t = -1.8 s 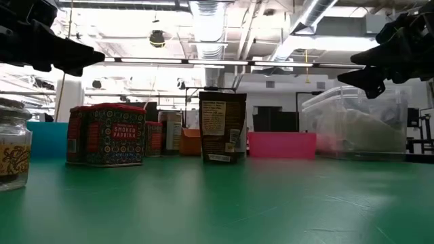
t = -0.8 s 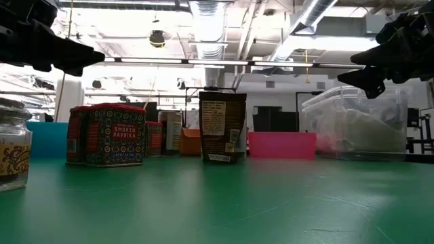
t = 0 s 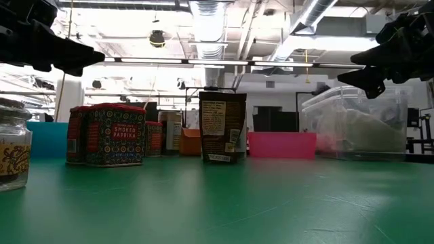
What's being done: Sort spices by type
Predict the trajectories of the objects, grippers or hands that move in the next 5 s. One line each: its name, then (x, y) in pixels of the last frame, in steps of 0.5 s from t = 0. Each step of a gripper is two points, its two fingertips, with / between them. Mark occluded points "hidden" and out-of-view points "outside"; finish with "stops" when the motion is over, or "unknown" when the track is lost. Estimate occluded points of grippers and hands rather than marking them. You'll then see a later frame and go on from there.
robot's left gripper: (103, 58)/(94, 54) (103, 58)/(94, 54) (103, 57)/(94, 53) (107, 50)/(102, 39) (111, 54)/(109, 43) (120, 55)/(120, 48) (135, 53)/(136, 49) (138, 67)/(136, 58) (86, 41)/(63, 14) (73, 49)/(54, 20) (51, 93)/(27, 66)
robot's right gripper: (350, 61)/(337, 80) (350, 61)/(337, 80) (350, 61)/(337, 80) (349, 39)/(336, 65) (338, 41)/(332, 64) (328, 53)/(324, 76) (308, 56)/(307, 72) (277, 66)/(278, 75) (276, 71)/(282, 78) (276, 74)/(283, 82) (277, 78)/(283, 84)

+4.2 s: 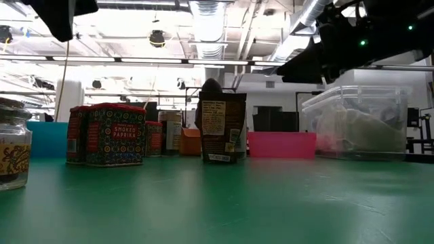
glass spice jar with yellow label: (12, 144) (12, 144) (13, 143) (13, 143) (16, 143) (44, 112) (77, 73) (85, 70) (79, 108) hidden hidden
robot's left gripper: (66, 36)/(37, 4) (70, 71)/(57, 44) (45, 103)/(12, 84) (13, 136)/outside (5, 136)/outside (39, 121)/(18, 118) (93, 47)/(93, 38) (84, 66)/(89, 69) (78, 98)/(85, 103) (86, 122)/(92, 125) (81, 130)/(86, 134)
robot's right gripper: (276, 73)/(282, 81) (276, 77)/(283, 83) (277, 79)/(284, 85) (280, 86)/(286, 92) (280, 86)/(287, 92) (281, 86)/(287, 93) (280, 85)/(286, 92) (282, 84)/(287, 92) (282, 81)/(286, 89) (284, 84)/(288, 91) (291, 81)/(292, 90)

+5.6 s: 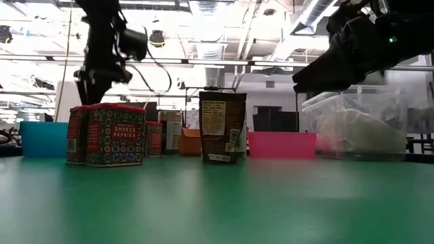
robot's left gripper: (86, 109)/(92, 112) (67, 68)/(62, 49) outside outside outside outside outside (55, 78)/(45, 84) (57, 94)/(57, 100) (66, 115)/(71, 120) (64, 133)/(70, 138)
robot's right gripper: (292, 80)/(293, 90) (290, 89)/(294, 96) (283, 84)/(288, 90) stops

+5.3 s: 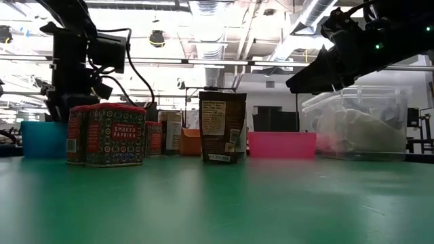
smoked paprika tin: (115, 135) (115, 135) (115, 135) (115, 135) (114, 135) (98, 133) (89, 132) (88, 132) (86, 132) (58, 94) (50, 42)
robot's left gripper: (64, 132)/(71, 138) (108, 101)/(114, 100) (116, 81)/(115, 69) (135, 96)/(135, 90) (140, 114)/(143, 116) (129, 110)/(122, 94) (105, 84)/(100, 75) (99, 102)/(96, 98) (85, 122)/(74, 118) (74, 87)/(60, 68) (10, 20)/outside
robot's right gripper: (285, 84)/(290, 91) (286, 85)/(290, 92) (286, 86)/(291, 93) (286, 86)/(291, 93) (288, 88)/(292, 93) (288, 87)/(292, 93) (288, 86)/(291, 91) (287, 79)/(290, 85) (287, 79)/(290, 85) (287, 79)/(290, 85) (285, 73)/(288, 80)

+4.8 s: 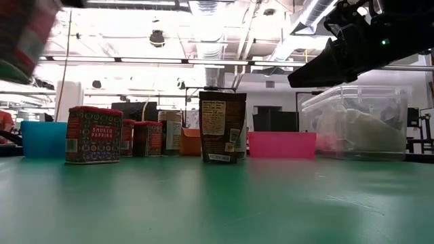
smoked paprika tin: (20, 37) (94, 49) (149, 66) (187, 81) (202, 95) (202, 118) (194, 136) stops
robot's left gripper: outside (95, 47)/(79, 37) (159, 70)/(157, 67) (186, 77)/(189, 76) (197, 90)/(203, 89) (194, 117)/(203, 117) (191, 125)/(202, 126) (195, 116)/(204, 118) (180, 81)/(186, 82) (125, 88)/(127, 83) (100, 82)/(108, 75)
robot's right gripper: (287, 79)/(290, 85) (288, 66)/(289, 76) (294, 60)/(292, 73) (293, 63)/(291, 74) (287, 71)/(288, 79) (289, 74)/(290, 81) (290, 74)/(290, 81) (290, 74)/(290, 81) (293, 75)/(292, 83) stops

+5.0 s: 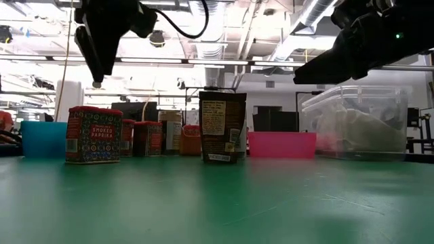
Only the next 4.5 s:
smoked paprika tin: (94, 135) (95, 135) (95, 134) (130, 117) (188, 89) hidden hidden hidden hidden hidden
robot's left gripper: (100, 82)/(108, 75) (90, 108)/(102, 106) (90, 124)/(101, 124) (128, 98)/(137, 91) (187, 70)/(198, 65) (204, 90)/(215, 87) (205, 119)/(216, 119) (199, 122)/(212, 123) (189, 91)/(194, 90) (149, 78)/(145, 76)

